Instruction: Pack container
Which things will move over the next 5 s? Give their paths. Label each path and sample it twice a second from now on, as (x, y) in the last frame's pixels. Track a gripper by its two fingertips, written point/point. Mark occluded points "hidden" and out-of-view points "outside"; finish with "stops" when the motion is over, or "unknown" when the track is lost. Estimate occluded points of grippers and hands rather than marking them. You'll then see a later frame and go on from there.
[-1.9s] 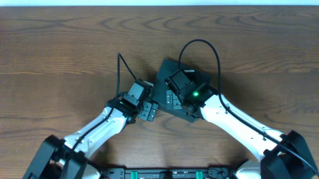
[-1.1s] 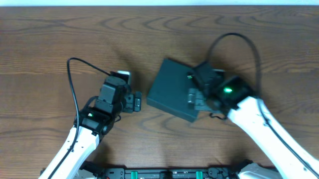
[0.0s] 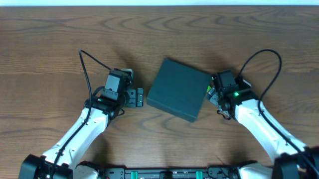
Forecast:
dark green box: (179, 89) (176, 86) (173, 86) (169, 87) (168, 87) stops
robot's left gripper: (120, 92)/(142, 93) (124, 97)/(145, 97) (124, 105)/(145, 102) (119, 107)/(141, 104) (119, 107)/(141, 105) (116, 106)/(139, 104) (112, 105)/(135, 103) (114, 106)/(137, 104) (113, 105)/(136, 103) (101, 98)/(127, 98) (95, 114)/(122, 121)
robot's right gripper: (216, 95)/(235, 110) (211, 87)/(229, 102) (206, 82)/(223, 96) (200, 81)/(217, 94) (201, 83)/(219, 96) (202, 84)/(221, 97) (199, 81)/(217, 93) (198, 79)/(216, 91) (200, 79)/(218, 91) (221, 76)/(242, 88) (243, 111)/(272, 114)

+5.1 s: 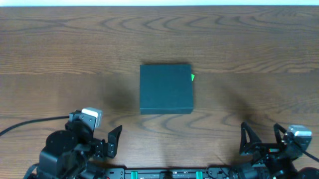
robot's left gripper: (93, 118)/(120, 126) (87, 121)/(115, 128) (87, 121)/(115, 128) (87, 121)/(115, 128) (87, 121)/(115, 128) (87, 121)/(115, 128) (87, 121)/(115, 128) (85, 128)/(112, 133) (82, 132)/(108, 133) (85, 133)/(110, 135) (86, 135)/(111, 138)
robot's right gripper: (244, 121)/(274, 122) (238, 128)/(267, 127) (236, 135)/(264, 135) (233, 132)/(264, 126) (225, 129)/(253, 124) (221, 134)/(247, 129) stops

